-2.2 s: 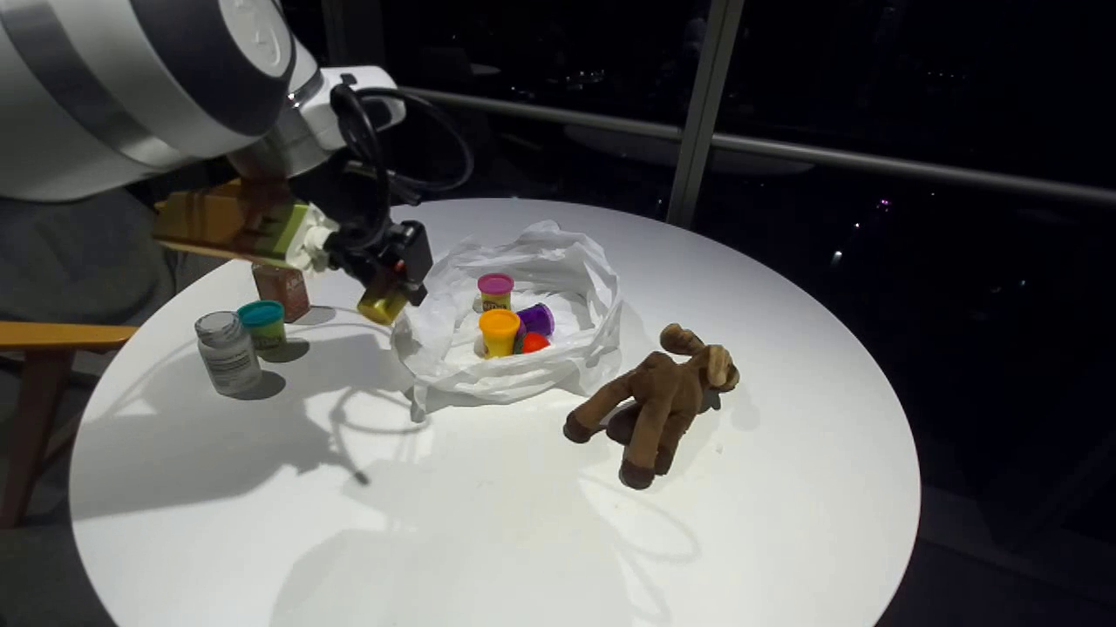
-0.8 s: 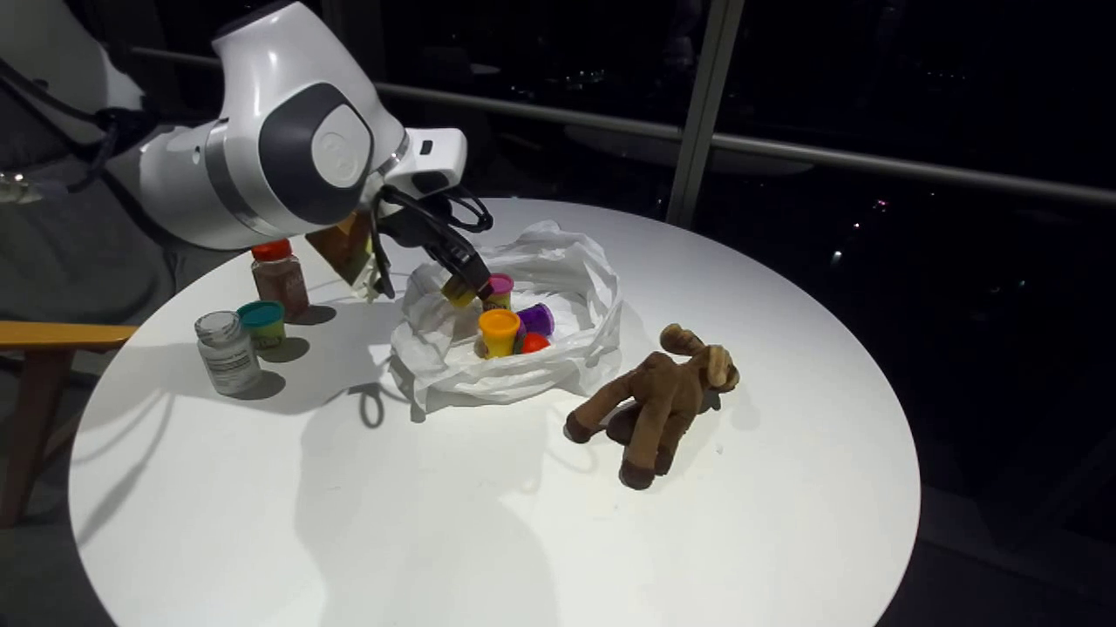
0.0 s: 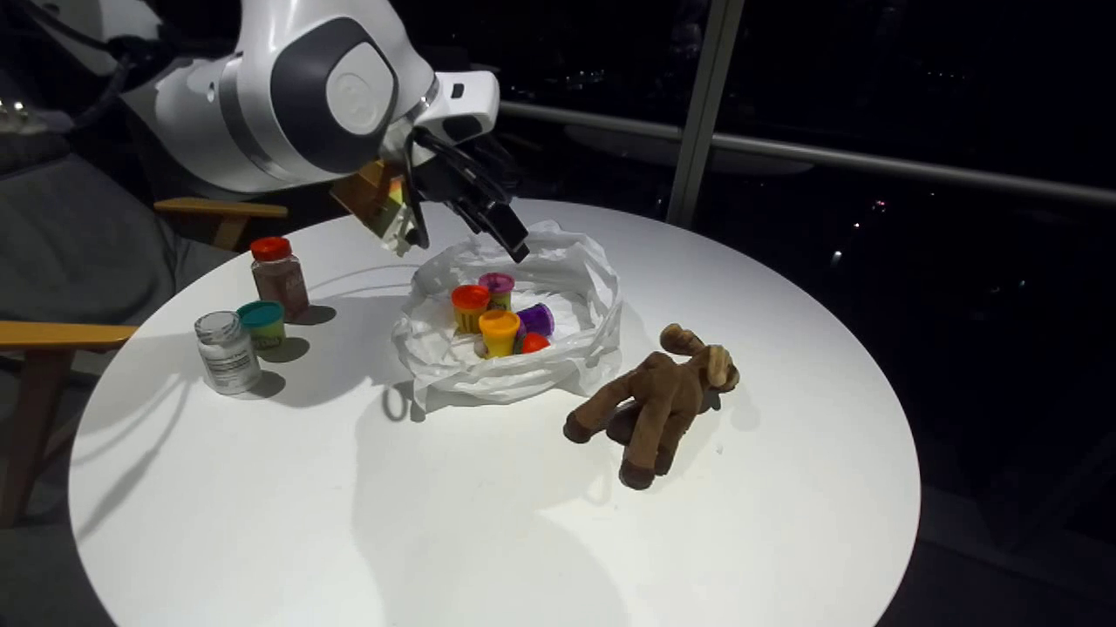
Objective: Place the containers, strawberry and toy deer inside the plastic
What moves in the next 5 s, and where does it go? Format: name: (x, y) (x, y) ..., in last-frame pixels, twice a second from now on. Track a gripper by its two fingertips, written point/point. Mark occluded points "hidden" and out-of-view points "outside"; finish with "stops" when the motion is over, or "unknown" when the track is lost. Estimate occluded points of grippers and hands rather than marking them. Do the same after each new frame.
clear jar with white label: (228, 354) (228, 354) (228, 354) (228, 354) (228, 354) (228, 354) (235, 351) (260, 343) (333, 290) (455, 273) (557, 280)
gripper: (519, 255)/(480, 230) (430, 247)/(386, 225) (254, 254)/(199, 227) (193, 301)/(132, 270) (212, 320)/(149, 292) (232, 343)/(172, 316) (233, 342)/(190, 320) (259, 335)/(230, 323) (339, 278)/(312, 271) (465, 261)/(439, 252) (591, 273)/(565, 260)

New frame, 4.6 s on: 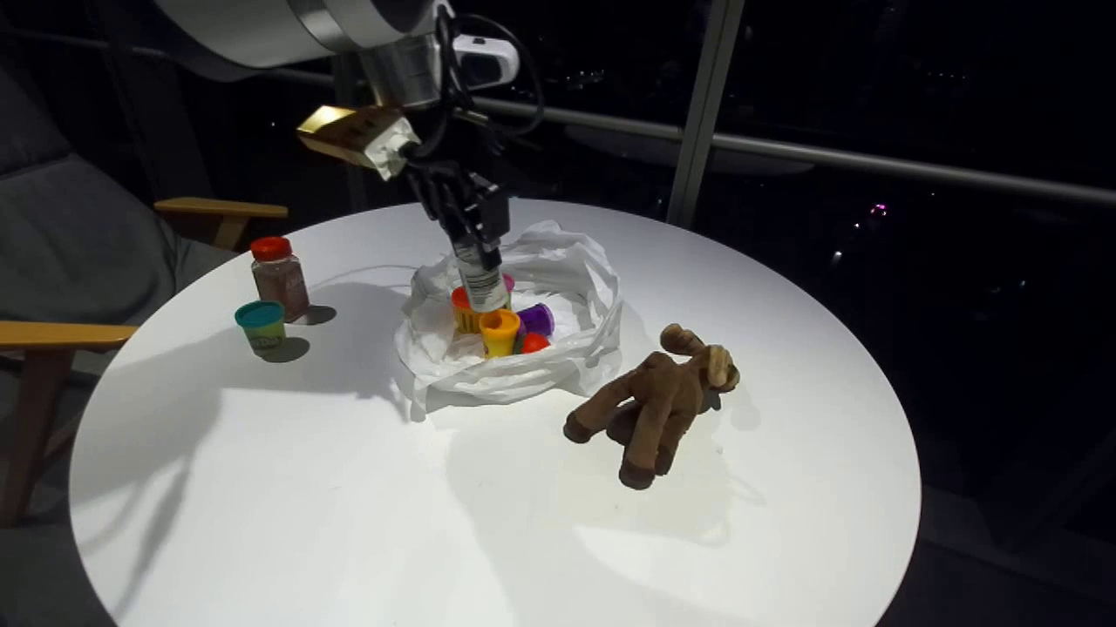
clear jar with white label: (481, 273) (576, 282) (572, 296) (570, 308) stops
gripper: (495, 265)/(470, 255) (597, 279)/(571, 265) (582, 293)/(559, 277) (580, 319)/(558, 301) (616, 294)/(573, 265) (504, 196)/(456, 177) (339, 206)/(285, 190) (312, 220)/(255, 210) (308, 239)/(250, 229) (302, 243)/(244, 234) (303, 252)/(251, 244)

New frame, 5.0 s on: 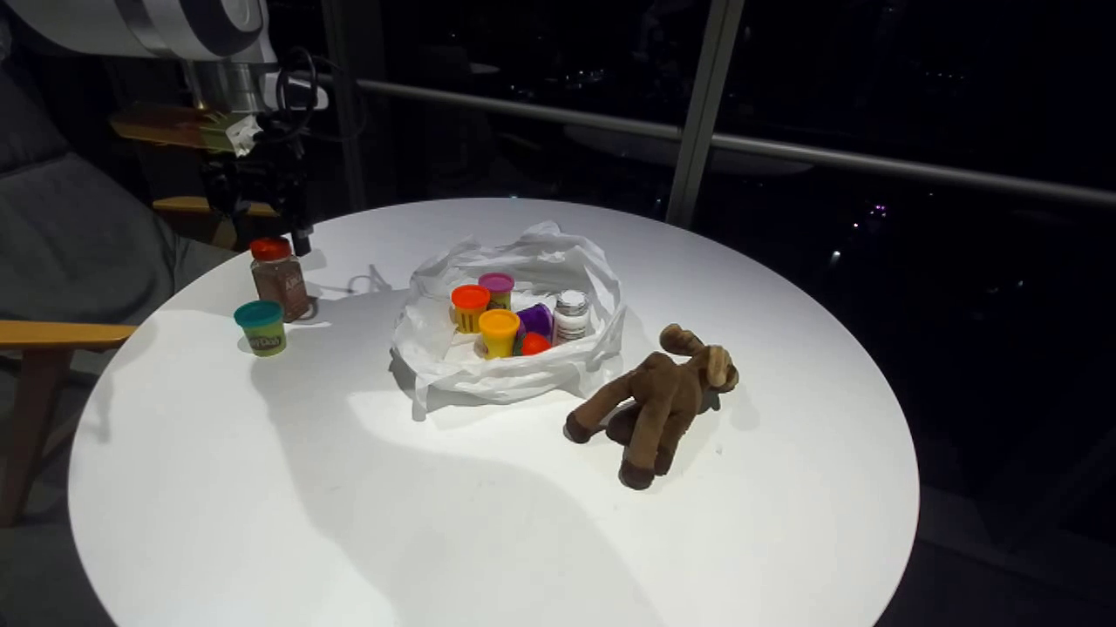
spice jar with red cap: (279, 280) (289, 277) (364, 230) (475, 196) (525, 229) (534, 252) (554, 265) (554, 274) stops
gripper: (303, 252)/(251, 244) (299, 259)/(269, 256) (377, 211)/(349, 209) (502, 161)/(473, 159) (545, 217)/(517, 209) (547, 237)/(521, 226) (570, 254)/(546, 243) (575, 258)/(552, 247) (553, 275)/(531, 264) (584, 252)/(545, 234) (584, 193)/(538, 178)

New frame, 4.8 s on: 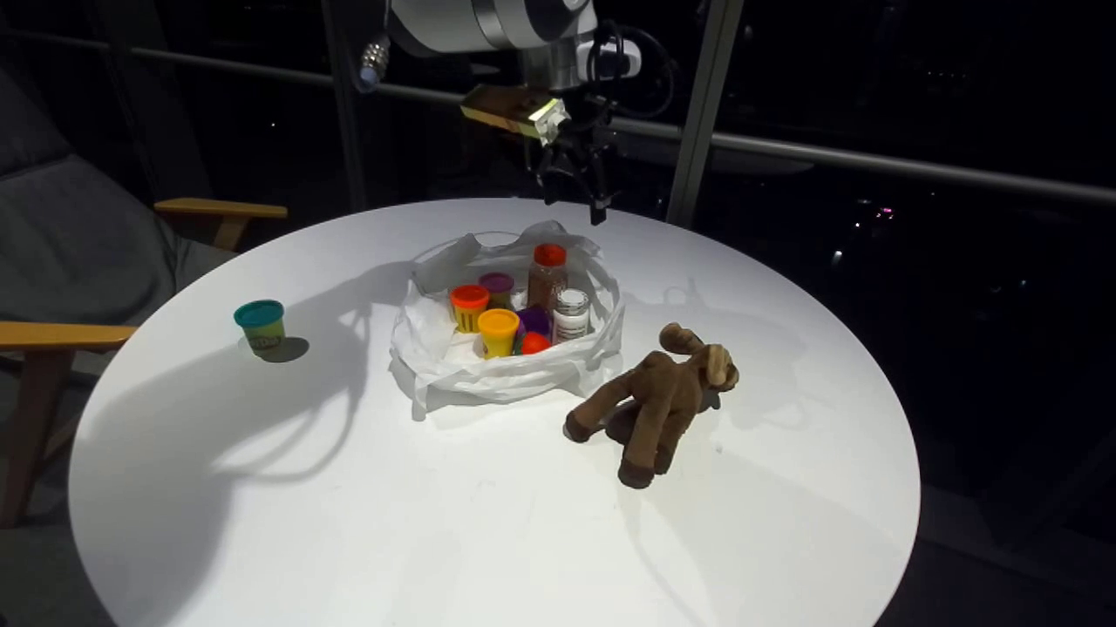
yellow tub with teal lid: (263, 326) (263, 326) (263, 326) (263, 326) (263, 326) (263, 326) (263, 326) (263, 326) (263, 326) (273, 330) (296, 340)
gripper: (599, 223)/(554, 206) (503, 153)/(456, 142) (332, 199)/(284, 187) (292, 256)/(243, 239) (268, 286)/(218, 266) (228, 313)/(176, 292) (247, 314)/(197, 295) (254, 317)/(204, 298) (256, 318)/(209, 300) (280, 327)/(234, 307) (342, 339)/(292, 318)

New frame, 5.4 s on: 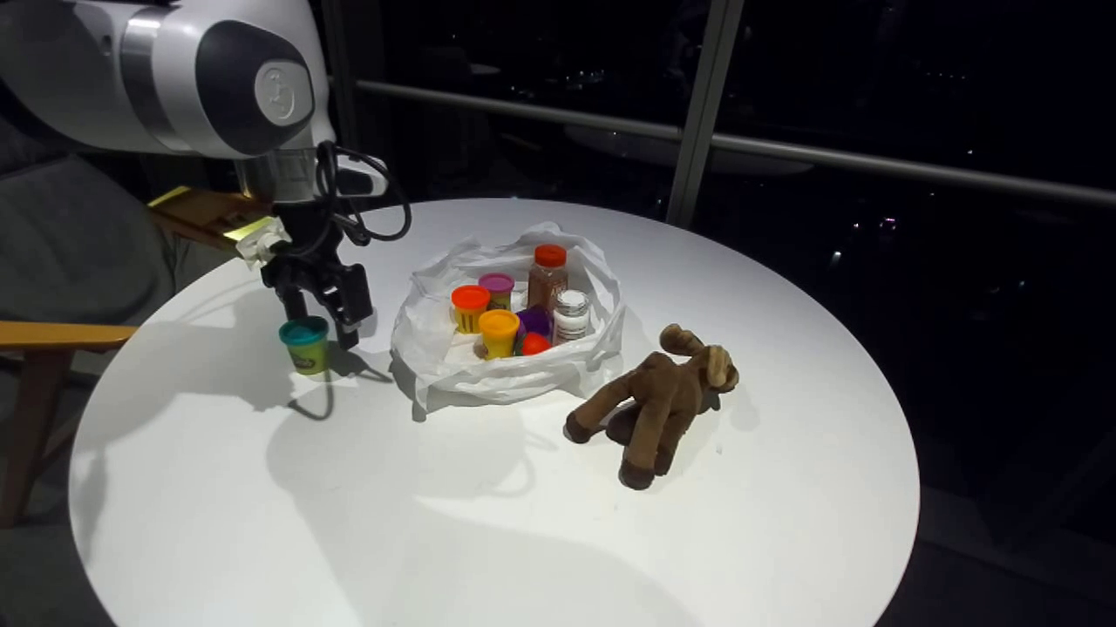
yellow tub with teal lid: (307, 345) (310, 349) (379, 284) (418, 268) (440, 302) (449, 313) (453, 322) stops
gripper: (348, 344)/(299, 322) (329, 350)/(300, 336) (404, 286)/(374, 276) (439, 254)/(411, 245) (463, 303)/(436, 293) (465, 309)/(440, 298) (470, 321)/(444, 309) (490, 310)/(450, 291) (563, 264)/(511, 244) (632, 362)/(566, 333) (664, 387)/(597, 348)

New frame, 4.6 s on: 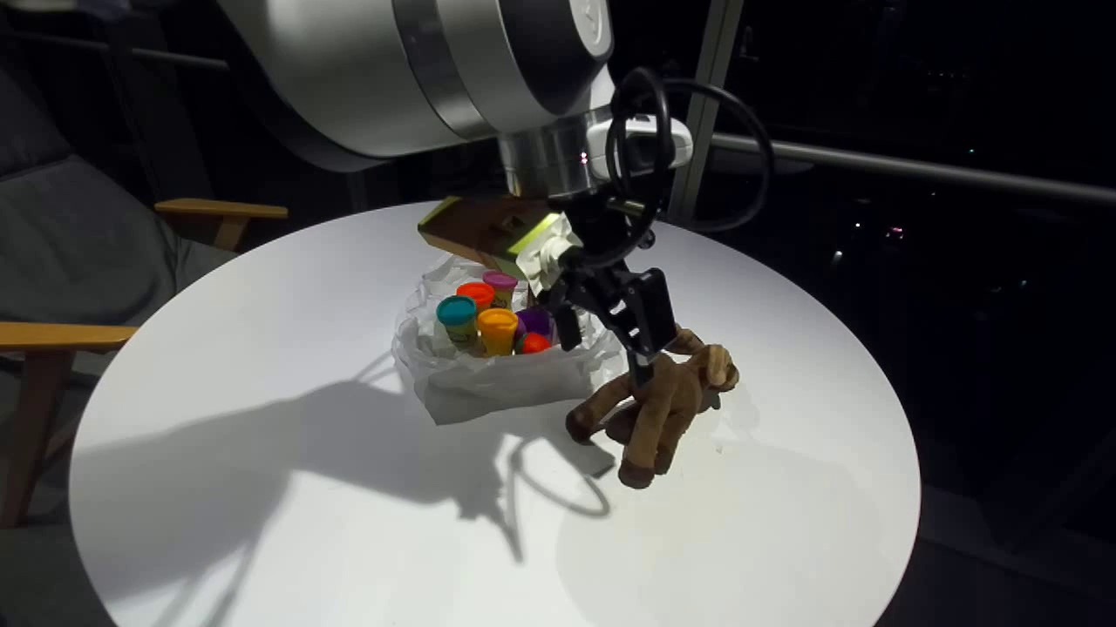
brown plush deer: (657, 401) (657, 401) (657, 401) (689, 389) (725, 376) (753, 362) (676, 330) (599, 299) (532, 273) (532, 279) (530, 295)
gripper: (643, 380)/(575, 349) (663, 388)/(598, 347) (679, 408)/(618, 361) (665, 386)/(634, 362) (649, 394)/(643, 389) (751, 334)/(742, 330) (611, 217)/(604, 216) (488, 222)/(482, 221) (520, 251)/(514, 251) (522, 255)/(516, 255) (536, 265)/(505, 264)

